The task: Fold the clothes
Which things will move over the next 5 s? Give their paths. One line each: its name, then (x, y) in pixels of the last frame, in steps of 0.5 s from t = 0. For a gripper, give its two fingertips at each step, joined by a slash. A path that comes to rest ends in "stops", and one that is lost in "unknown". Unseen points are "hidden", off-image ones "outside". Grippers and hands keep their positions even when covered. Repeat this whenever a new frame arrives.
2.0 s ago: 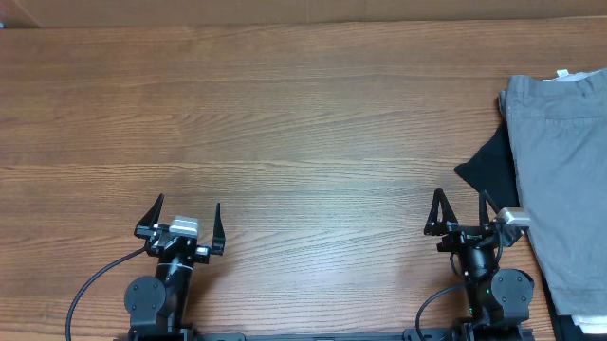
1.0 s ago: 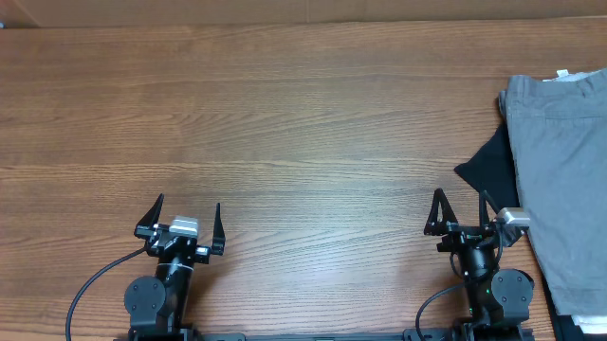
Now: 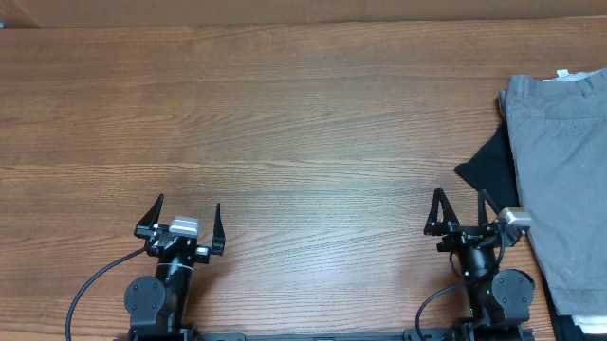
grey shorts: (567, 188) (567, 188) (567, 188) (567, 188) (567, 188) (568, 186) (567, 170) (478, 143) (362, 137) (309, 149) (309, 149)
robot's right gripper: (434, 192)/(475, 192) (449, 186)/(487, 177) (472, 99)/(527, 105) (494, 105)/(542, 103) (516, 127)/(530, 126) (524, 124)/(524, 124) (530, 82)/(530, 82) (376, 57)/(377, 57) (237, 139)/(237, 139) (230, 133)/(272, 120) (405, 85)/(449, 101)

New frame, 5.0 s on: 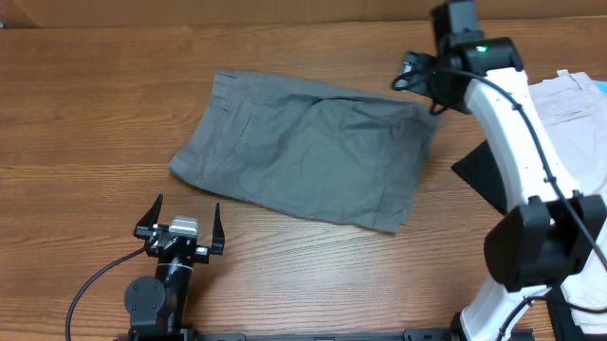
grey shorts: (309, 149) (309, 149) (310, 148) (310, 146) (329, 139) (334, 136) (336, 133) (344, 128) stops
robot's right gripper: (405, 85)/(449, 101) (412, 117)/(431, 126) (409, 132)/(417, 135) (417, 126)/(417, 126) (440, 97)/(440, 97) (438, 87)/(438, 87) (446, 69)/(446, 69) (452, 74)/(452, 74) (464, 84)/(503, 103) (445, 127)/(486, 146) (425, 150)/(458, 165)

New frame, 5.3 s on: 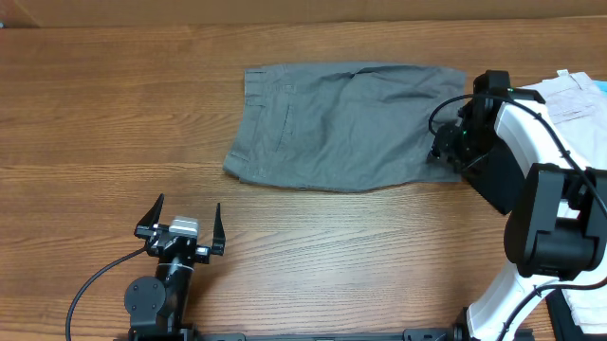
grey shorts: (347, 127) (347, 127) (354, 126) (364, 127) (368, 129) (368, 129) (368, 129) (368, 128) (366, 127) (363, 126) (362, 126)
robot's left gripper: (165, 196)/(217, 205) (165, 196)/(217, 205) (165, 196)/(217, 205) (171, 194)/(223, 205) (198, 189)/(247, 215) (212, 132)/(252, 159) (242, 162)/(268, 168) (238, 181)/(268, 176) (260, 176)/(260, 176) (250, 150)/(250, 149) (276, 158)/(276, 158)
robot's right gripper: (428, 159)/(451, 170) (441, 169)/(441, 169) (466, 151)/(466, 151) (482, 154)/(506, 167) (469, 146)/(510, 170) (463, 137)/(501, 162) (463, 139)/(501, 165) (463, 138)/(500, 164) (461, 138)/(498, 164) (457, 138)/(486, 160) (455, 157)/(484, 178)

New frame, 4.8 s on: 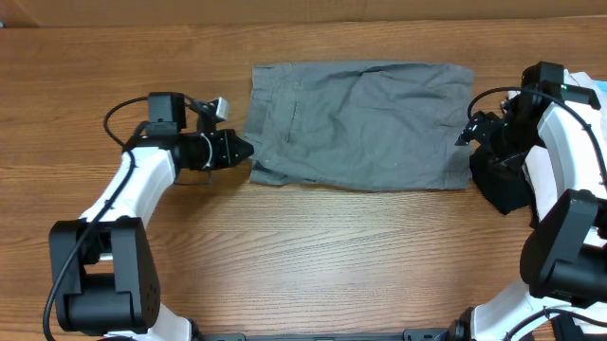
grey shorts: (360, 125) (363, 127) (363, 127) (364, 125) (367, 119) (372, 113) (365, 111) (360, 129) (353, 107) (338, 114) (319, 117)
robot's left gripper: (252, 150)/(253, 150) (280, 159)/(280, 159) (274, 158)/(274, 158) (275, 157)/(275, 157) (276, 117)/(276, 117) (246, 86)/(246, 86) (205, 85)/(205, 85) (183, 84)/(184, 84) (178, 49)/(178, 49) (149, 71)/(150, 71) (172, 28)/(172, 28)
robot's right gripper: (456, 145)/(486, 168) (450, 169)/(475, 188) (448, 175)/(463, 189) (456, 177)/(456, 177) (495, 104)/(495, 104) (527, 69)/(527, 69) (546, 66)/(546, 66) (560, 52)/(560, 52) (550, 45)/(550, 45) (564, 81)/(565, 81) (517, 16)/(518, 16)

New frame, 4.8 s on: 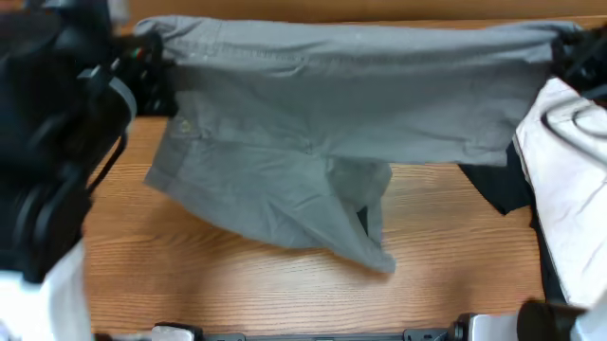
grey shorts: (332, 118) (292, 116) (297, 121) (300, 124) (300, 124) (300, 124) (302, 125) (302, 125) (302, 125) (305, 111) (308, 126)
robot's left gripper: (158, 39)/(158, 39) (160, 42)/(161, 41) (140, 68)/(183, 55) (148, 114)/(193, 101) (168, 150)/(209, 140) (169, 148)/(209, 139) (168, 155)/(202, 147) (171, 152)/(190, 148) (182, 151)/(182, 151) (160, 107)/(160, 107) (116, 75)/(116, 75)
robot's right gripper: (553, 39)/(553, 39) (423, 17)/(423, 17) (414, 22)/(454, 43) (396, 81)/(439, 100) (364, 153)/(410, 162) (342, 185)/(389, 188) (333, 207)/(370, 209) (346, 207)/(353, 207) (354, 203)/(354, 203) (413, 133)/(413, 133) (466, 89)/(466, 89)

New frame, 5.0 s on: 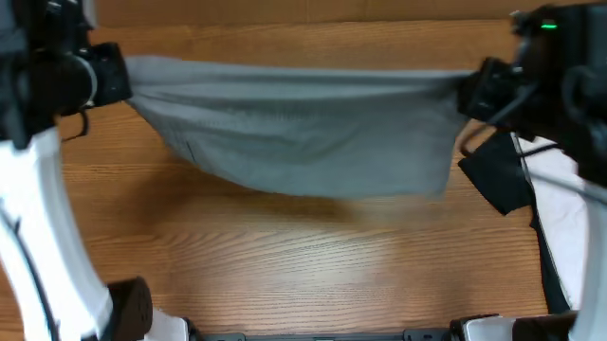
grey shorts: (308, 126) (280, 147) (285, 130) (294, 41) (321, 75) (326, 107) (331, 113) stops
robot's left gripper: (116, 75)/(116, 75) (8, 110)/(8, 110) (48, 51)/(48, 51) outside (110, 10)/(110, 10) (187, 101)/(188, 101) (242, 126)/(266, 123) (271, 172)/(292, 170) (245, 174)/(269, 171) (254, 195)/(280, 194) (277, 199)/(278, 199)
robot's right gripper: (466, 89)/(466, 89) (565, 78)/(566, 78) (532, 43)/(532, 43) outside (465, 24)/(465, 24) (417, 142)/(424, 143) (449, 131)/(497, 150) (443, 126)/(491, 145) (443, 122)/(490, 141) stops

